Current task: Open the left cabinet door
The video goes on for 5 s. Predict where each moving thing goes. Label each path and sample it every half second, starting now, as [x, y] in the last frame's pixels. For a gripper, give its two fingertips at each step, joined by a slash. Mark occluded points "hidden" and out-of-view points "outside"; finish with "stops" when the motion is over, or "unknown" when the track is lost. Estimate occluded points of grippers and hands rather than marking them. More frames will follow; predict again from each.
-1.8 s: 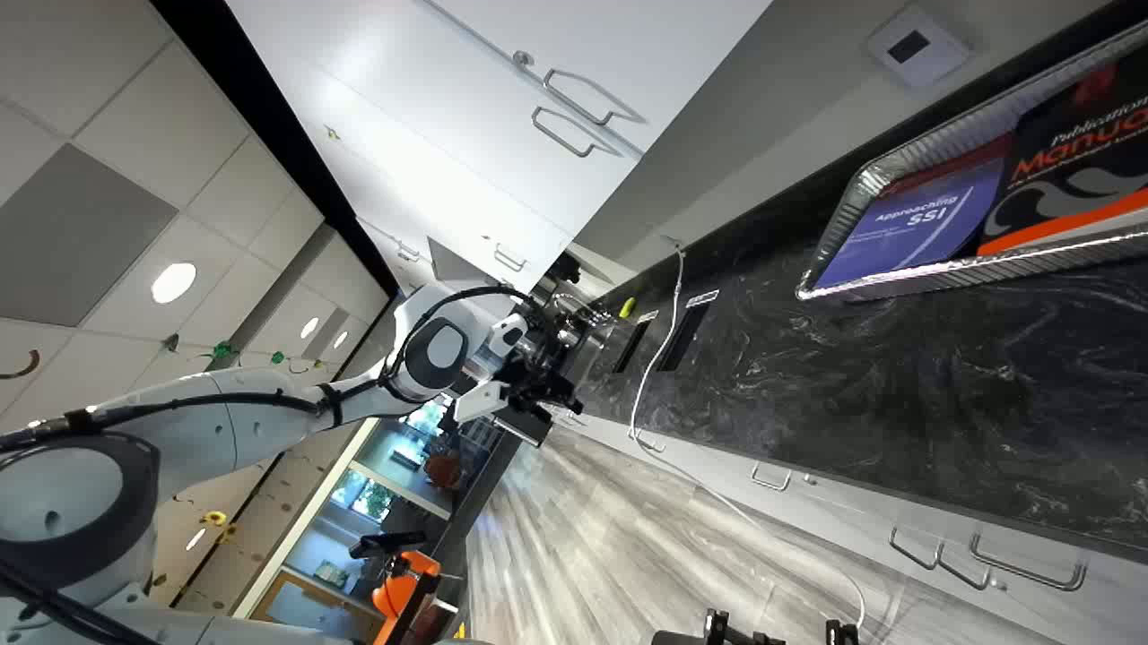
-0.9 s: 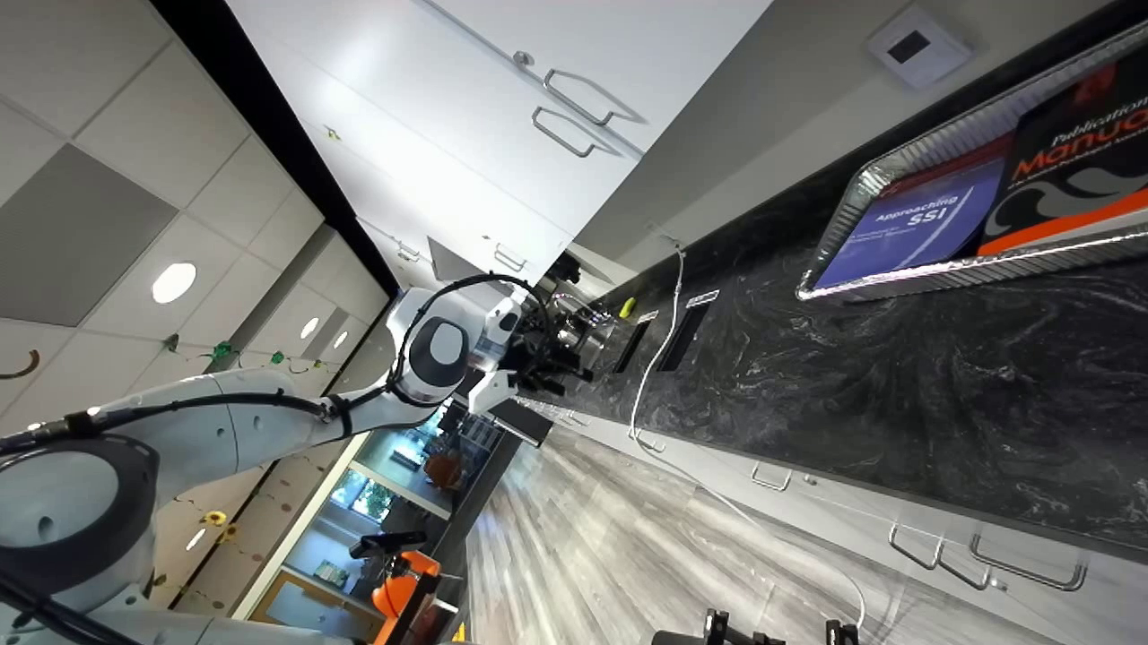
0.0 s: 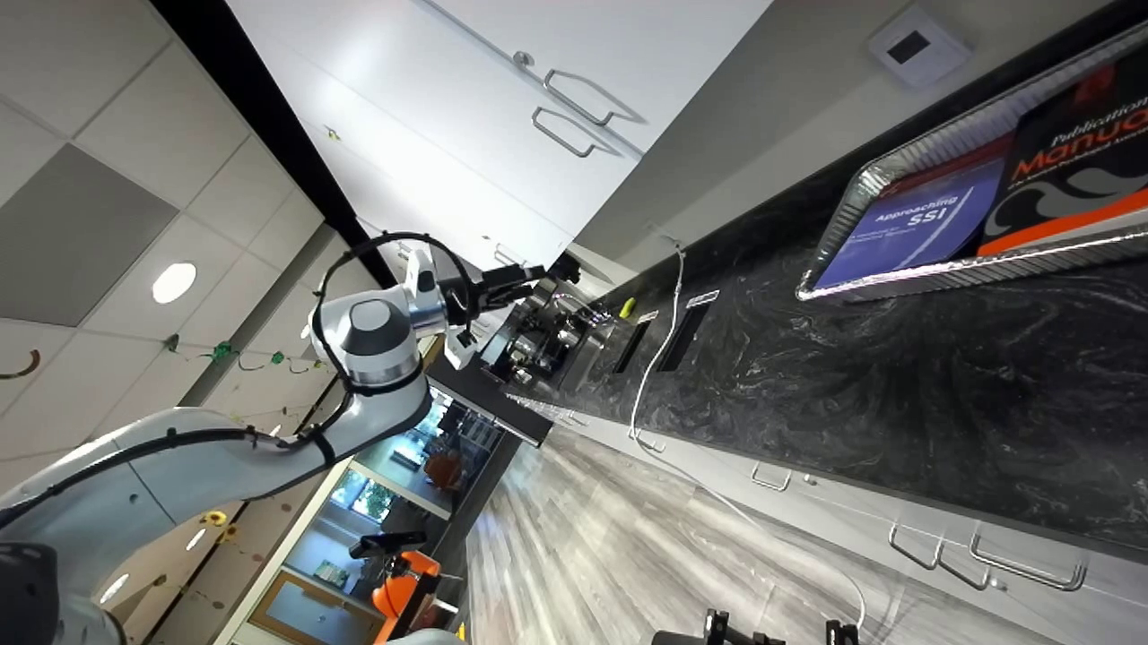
gripper: [543, 270]/[531, 288] [525, 247]/[519, 263] [507, 218]/[503, 237] [503, 180]/[503, 200] [517, 163]/[518, 182] [526, 154]/[526, 174] [528, 139]/[524, 160] [531, 147]/[526, 169] [522, 149]/[520, 170] [529, 134]/[528, 156] [544, 130]/[541, 147]

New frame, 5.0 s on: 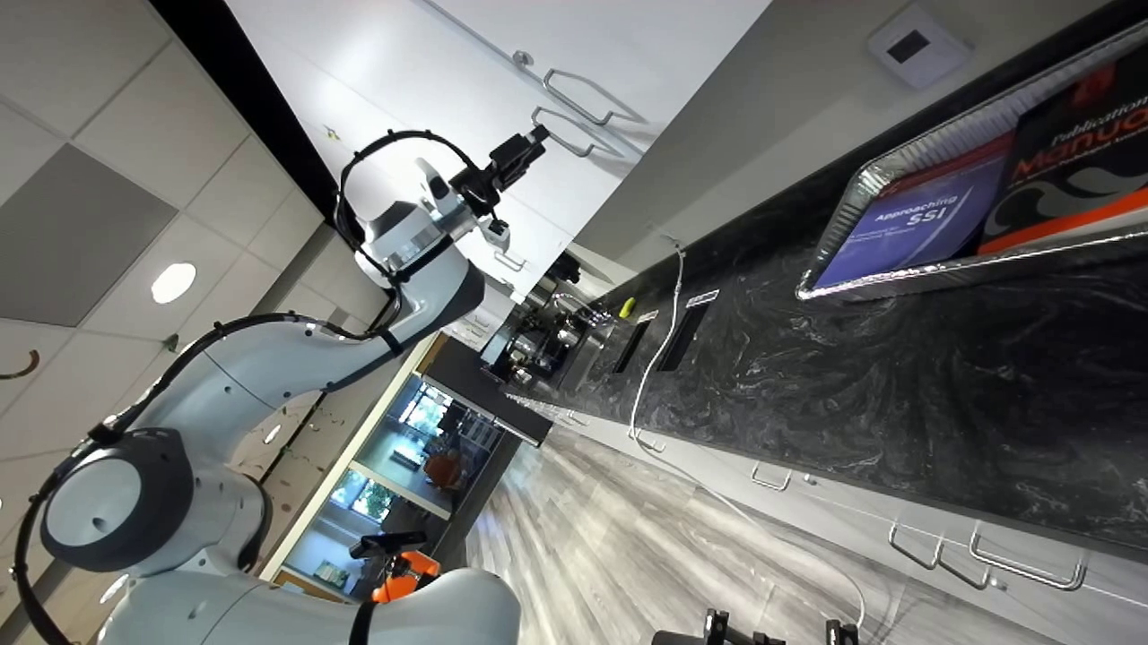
white cabinet door: [441, 90] [441, 90] [441, 90] [418, 103] [373, 121] [344, 131] [324, 137] [319, 139] [323, 137] stops
gripper: [544, 130]/[541, 147] [554, 122]/[553, 126] [553, 123]/[553, 125] [531, 159]/[531, 160] [487, 230]/[489, 229] [470, 258]/[472, 257] [449, 274]/[464, 268] [433, 294]/[454, 291] [441, 282]/[452, 281] [363, 282]/[388, 274] [378, 258]/[401, 249]

